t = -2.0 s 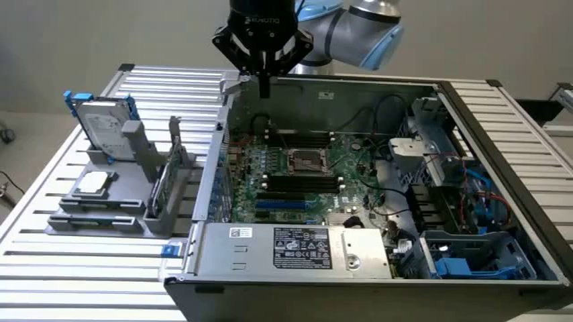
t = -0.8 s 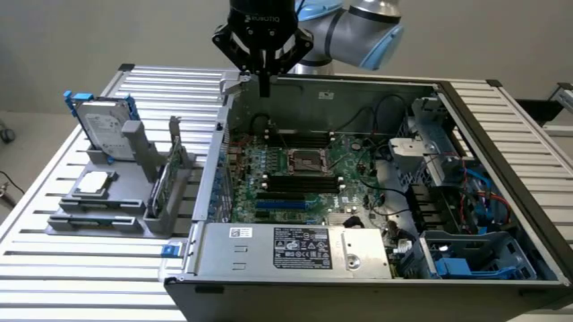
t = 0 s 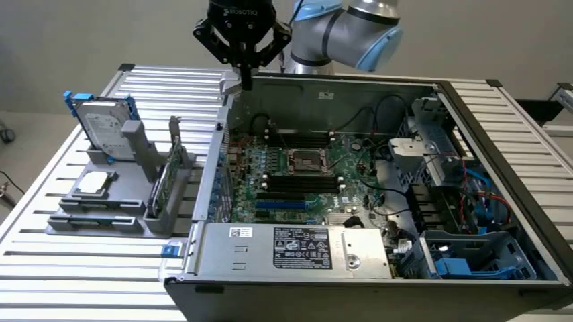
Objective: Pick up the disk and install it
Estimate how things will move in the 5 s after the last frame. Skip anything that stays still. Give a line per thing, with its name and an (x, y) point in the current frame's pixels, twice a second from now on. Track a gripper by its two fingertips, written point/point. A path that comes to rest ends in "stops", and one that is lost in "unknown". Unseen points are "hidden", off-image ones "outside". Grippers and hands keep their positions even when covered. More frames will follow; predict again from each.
gripper: (247, 85)/(246, 85) (232, 82)/(232, 82) (218, 80)/(217, 80) (204, 78)/(203, 78) (190, 76)/(189, 76) (176, 75)/(176, 75) (163, 74)/(162, 74) (149, 72)/(149, 72) (136, 71)/(136, 71) (123, 71)/(123, 71) (111, 70)/(111, 70)

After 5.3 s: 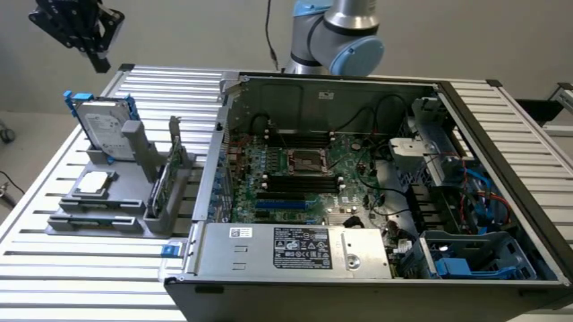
gripper: (103, 69)/(103, 69) (91, 68)/(91, 68) (80, 68)/(80, 68) (80, 68)/(79, 68) (80, 68)/(79, 68) (80, 68)/(79, 68) (78, 68)/(78, 68) (74, 69)/(74, 69) stops

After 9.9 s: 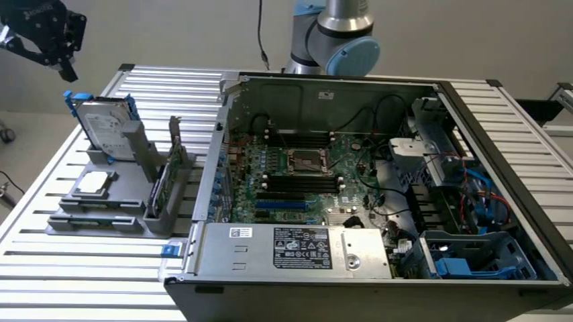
gripper: (71, 79)/(70, 79) (72, 79)/(71, 80) (73, 81)/(73, 81) (74, 82)/(74, 82) (75, 83)/(75, 84) (77, 84)/(76, 85) (78, 83)/(76, 86) (80, 80)/(73, 89) (83, 80)/(72, 94) (85, 84)/(74, 99) (87, 89)/(77, 103)

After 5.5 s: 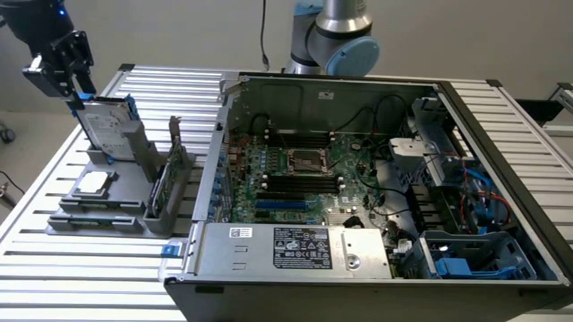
gripper: (89, 93)/(79, 108) (90, 96)/(80, 111) (91, 99)/(81, 114) (92, 102)/(82, 116) (93, 103)/(83, 118) (94, 104)/(84, 118) (94, 104)/(84, 119) (94, 105)/(84, 118) stops

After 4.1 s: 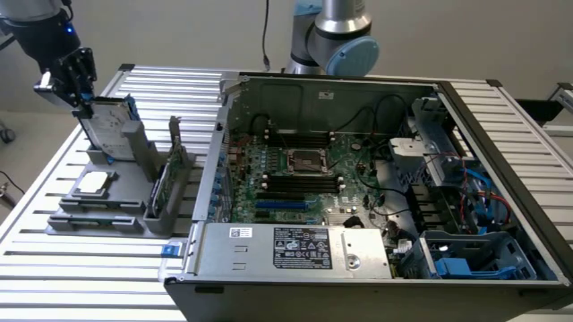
hard disk in blue caddy: (107, 128) (108, 128) (108, 128) (108, 128) (108, 128) (108, 129) (107, 128) (107, 127) (106, 124) (104, 120) (102, 117)
gripper: (92, 107)/(86, 117) (92, 108)/(85, 117) (91, 109)/(86, 117) (91, 109)/(85, 117) (90, 110)/(85, 118) (90, 110)/(85, 118) (90, 110)/(85, 118) (90, 109)/(85, 116) (89, 106)/(84, 114) (88, 103)/(83, 111) (86, 98)/(80, 106)

